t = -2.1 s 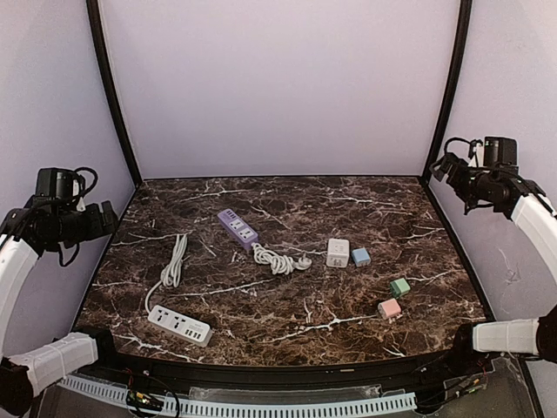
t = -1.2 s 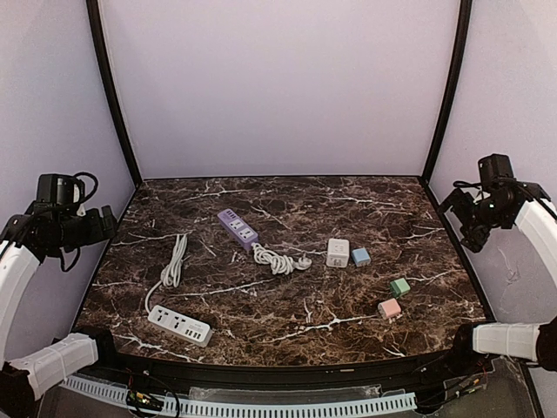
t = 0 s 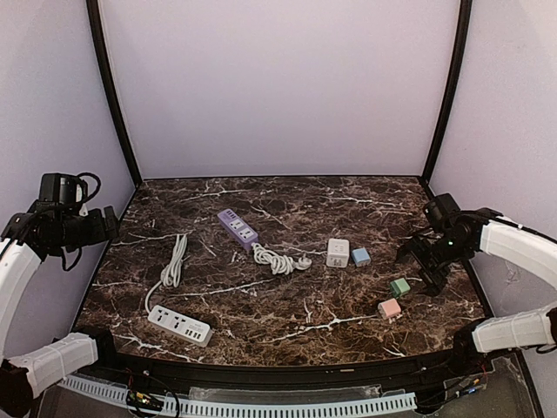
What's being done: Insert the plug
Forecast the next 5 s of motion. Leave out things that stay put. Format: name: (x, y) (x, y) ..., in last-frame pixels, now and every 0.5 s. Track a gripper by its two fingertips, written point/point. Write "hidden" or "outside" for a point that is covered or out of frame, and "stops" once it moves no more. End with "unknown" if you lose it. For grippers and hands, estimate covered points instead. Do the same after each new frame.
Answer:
green plug adapter: (399, 287) (399, 287) (399, 287) (398, 285) (392, 271) (370, 238) (336, 221) (314, 211) (307, 206) (309, 205) (314, 203)
robot's left gripper: (86, 234)/(119, 224) (95, 234)/(128, 227) (108, 238)/(141, 234) (107, 237)/(141, 234) (108, 237)/(142, 234) (143, 234)/(169, 227) (192, 229)/(212, 220) (242, 208)/(264, 203) (277, 206)/(297, 202) (300, 205)/(307, 203) (306, 202)/(311, 201)
robot's right gripper: (397, 262)/(418, 291) (393, 267)/(413, 292) (392, 271)/(409, 291) (395, 276)/(406, 289) (393, 273)/(402, 283) (375, 228)/(383, 239) (332, 209)/(341, 222) (314, 199)/(321, 214) (307, 195)/(314, 210) (308, 194)/(315, 209) (305, 174)/(323, 211)

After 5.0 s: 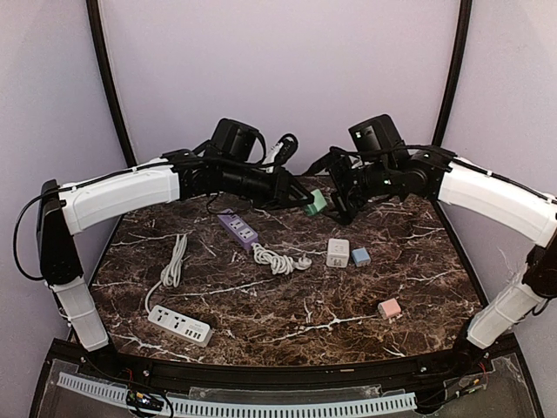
green plug adapter: (314, 203) (307, 200) (299, 202) (294, 206) (295, 201) (295, 200) (294, 201) (293, 204) (302, 221) (307, 228) (310, 238)
robot's left gripper: (306, 202)/(311, 201) (296, 200)/(300, 200) (285, 201)/(288, 200) (283, 205)/(285, 204) (285, 199)/(287, 198) (286, 197)/(288, 196) (286, 199)/(288, 198) (281, 201)/(288, 200) (207, 232)/(236, 234) (134, 291)/(160, 283) (135, 311)/(150, 299)
robot's right gripper: (305, 174)/(323, 211) (320, 171)/(341, 190) (310, 196)/(312, 198) (309, 197)/(306, 199) (305, 199)/(303, 201) (300, 201)/(299, 203) (294, 204)/(293, 206) (293, 206)/(292, 208) (300, 223)/(304, 223) (306, 231)/(311, 230) (306, 242)/(311, 240)

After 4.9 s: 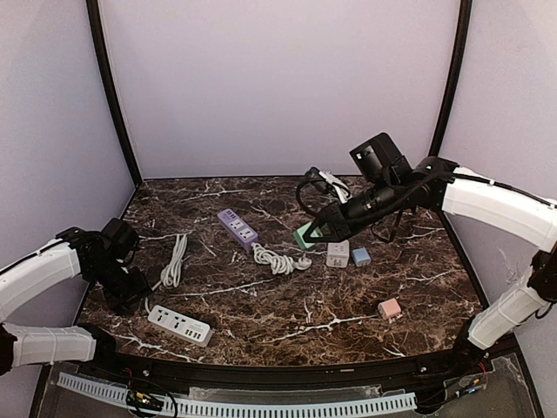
green plug adapter: (307, 236) (316, 242) (319, 244) (331, 242) (341, 241) (343, 241) (342, 242) (338, 243) (327, 245) (312, 254) (297, 267)
white power strip: (180, 326) (180, 326) (178, 327) (185, 327) (215, 319) (269, 312) (283, 312) stops
robot's left gripper: (134, 312)/(153, 299) (141, 315)/(152, 305) (149, 313)/(150, 312) (157, 308)/(158, 308) (196, 293)/(196, 293) (258, 283)/(259, 282) (259, 288)/(275, 278) (235, 279)/(268, 264) (184, 242)/(221, 230) (118, 224)/(153, 216) (90, 228)/(127, 227)
robot's right gripper: (305, 239)/(310, 237) (315, 245)/(320, 243) (317, 247)/(322, 245) (328, 247)/(334, 244) (338, 244)/(345, 242) (340, 245)/(347, 242) (339, 246)/(347, 244) (335, 246)/(342, 244) (323, 247)/(331, 245) (307, 257)/(315, 254) (293, 271)/(300, 268)

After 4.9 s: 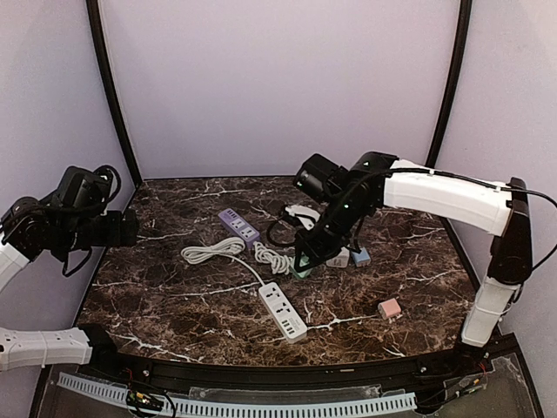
green plug adapter: (301, 266) (285, 272) (282, 276) (280, 280) stops
robot's left gripper: (101, 224)/(138, 225) (76, 236)/(112, 233) (94, 235)/(128, 236) (106, 235)/(139, 240) stops
robot's right gripper: (298, 270)/(305, 266) (282, 277)/(290, 273) (278, 278)/(286, 274) (276, 283)/(284, 279) (275, 286)/(283, 282) (274, 286)/(282, 283) (275, 286)/(282, 282) (277, 285)/(284, 281) stops

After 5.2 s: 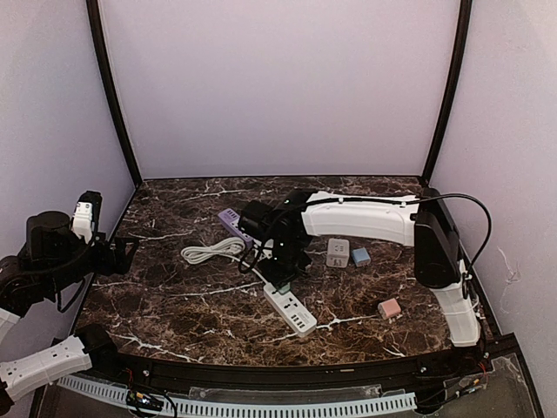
blue plug adapter: (360, 257) (360, 257) (360, 257) (360, 257) (360, 257) (360, 257) (360, 257) (360, 257) hidden hidden (361, 238)
robot's right gripper: (279, 287)/(287, 282) (278, 286)/(288, 280) (262, 265)/(294, 252) (302, 255)/(333, 243) (343, 250)/(372, 244) (348, 251)/(374, 247) (353, 262)/(374, 258) (354, 264)/(372, 260) (355, 262)/(370, 259) (355, 260)/(368, 258) (357, 242)/(370, 240)

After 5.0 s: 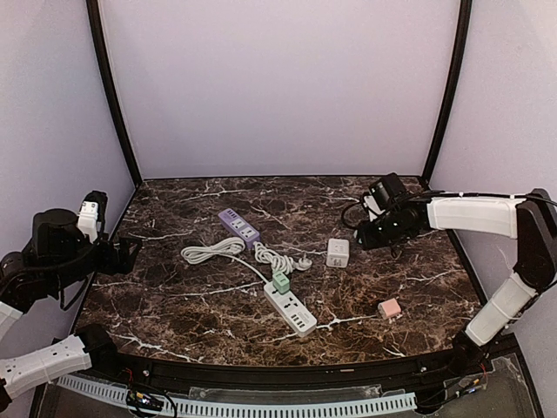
blue plug adapter: (361, 238) (346, 210) (324, 184) (294, 201) (273, 211) (261, 220) (257, 223) (255, 224) (255, 223) (254, 222) (235, 227)
robot's left gripper: (109, 236)/(142, 242) (107, 211)/(139, 213) (136, 208)/(164, 204) (185, 212)/(204, 197) (219, 221)/(236, 204) (238, 224)/(254, 208) (245, 228)/(259, 215) (248, 226)/(259, 216) (251, 227)/(257, 221) (252, 225)/(257, 220) (233, 228)/(239, 223)
robot's right gripper: (357, 242)/(370, 240) (344, 212)/(357, 209) (319, 193)/(330, 188) (291, 210)/(299, 199) (272, 228)/(276, 211) (259, 235)/(263, 217) (253, 235)/(257, 217) (252, 237)/(256, 219) (250, 236)/(254, 218) (249, 241)/(258, 213) (279, 272)/(295, 244)

